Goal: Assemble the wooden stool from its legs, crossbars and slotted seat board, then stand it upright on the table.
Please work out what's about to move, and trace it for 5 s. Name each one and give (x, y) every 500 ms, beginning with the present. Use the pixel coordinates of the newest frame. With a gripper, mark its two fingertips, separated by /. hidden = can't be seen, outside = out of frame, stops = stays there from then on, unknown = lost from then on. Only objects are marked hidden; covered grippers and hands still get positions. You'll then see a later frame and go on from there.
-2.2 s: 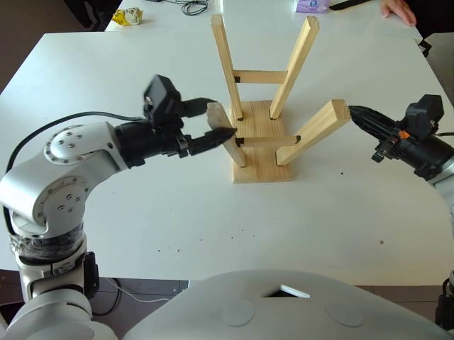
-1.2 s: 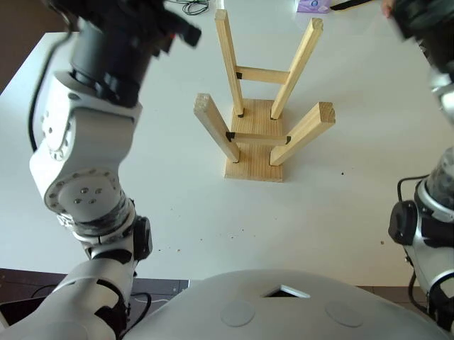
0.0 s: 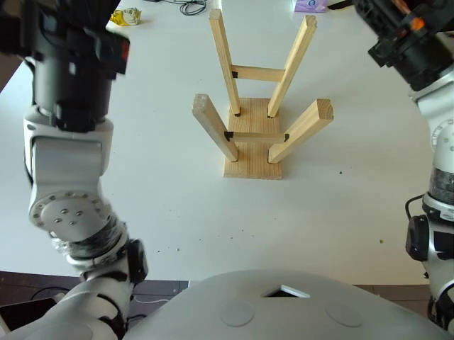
wooden stool: (258, 110) (258, 112) (249, 120) (237, 123) (234, 130) (236, 144) (236, 145) (236, 146) (236, 147) (240, 152) (243, 149)
left gripper: outside (216, 151)/(215, 148) (219, 160)/(217, 158) (206, 168)/(204, 166) (206, 171)/(204, 168) (204, 164)/(203, 161) (177, 179)/(176, 177) (165, 192)/(163, 190) (182, 198)/(180, 196) (187, 208)/(186, 205) (183, 207)/(182, 204)
right gripper: outside (303, 115)/(304, 111) (265, 177)/(265, 174) (288, 151)/(289, 148) (303, 144)/(303, 140) (287, 180)/(287, 176) (295, 185)/(295, 181) (297, 190)/(297, 187) (292, 196)/(292, 193) (296, 198)/(297, 195) (305, 200)/(306, 196)

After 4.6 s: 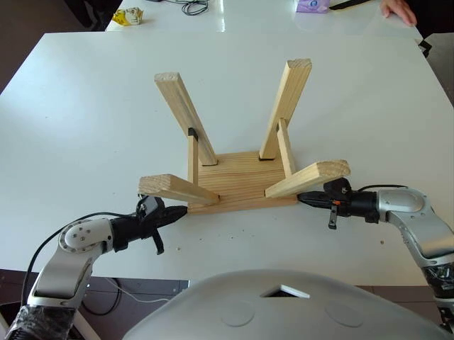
wooden stool: (240, 154) (244, 148) (247, 145) (250, 152) (254, 151) (257, 154) (257, 158) (257, 159) (256, 160) (256, 160) (255, 151)
left gripper: (188, 210)/(187, 207) (181, 206)/(180, 203) (176, 202)/(176, 199) (179, 196)/(178, 192) (181, 185)/(179, 179) (181, 188)/(176, 172) (186, 199)/(180, 176) (195, 208)/(189, 183) (204, 215)/(198, 189) (209, 215)/(204, 194) (207, 203)/(201, 188)
right gripper: (297, 198)/(298, 195) (307, 201)/(308, 197) (317, 201)/(318, 197) (325, 194)/(325, 190) (327, 190)/(326, 182) (330, 200)/(326, 178) (325, 211)/(322, 181) (315, 217)/(315, 187) (306, 222)/(308, 192) (301, 218)/(304, 195) (307, 202)/(311, 186)

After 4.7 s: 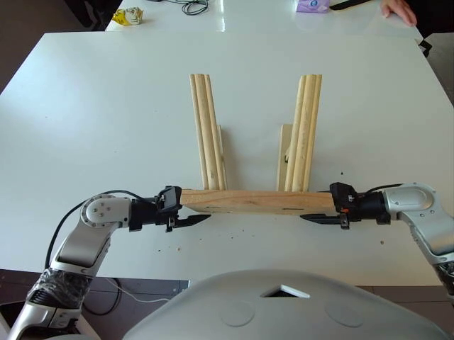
wooden stool: (256, 160) (255, 145) (254, 130) (249, 109) (236, 74) (242, 80) stops
left gripper: (211, 215)/(206, 196) (204, 194)/(198, 182) (197, 173)/(190, 168) (185, 140)/(181, 146) (163, 71)/(169, 97) (171, 66)/(175, 91) (153, 65)/(158, 92) (132, 79)/(137, 110) (123, 87)/(96, 110) (115, 79)/(74, 99) (109, 59)/(66, 80)
right gripper: (299, 216)/(302, 196) (312, 193)/(316, 179) (324, 169)/(331, 161) (331, 131)/(336, 134) (321, 53)/(314, 83) (318, 63)/(312, 91) (325, 65)/(316, 95) (344, 67)/(333, 99) (344, 67)/(372, 81) (344, 60)/(390, 67) (346, 49)/(392, 55)

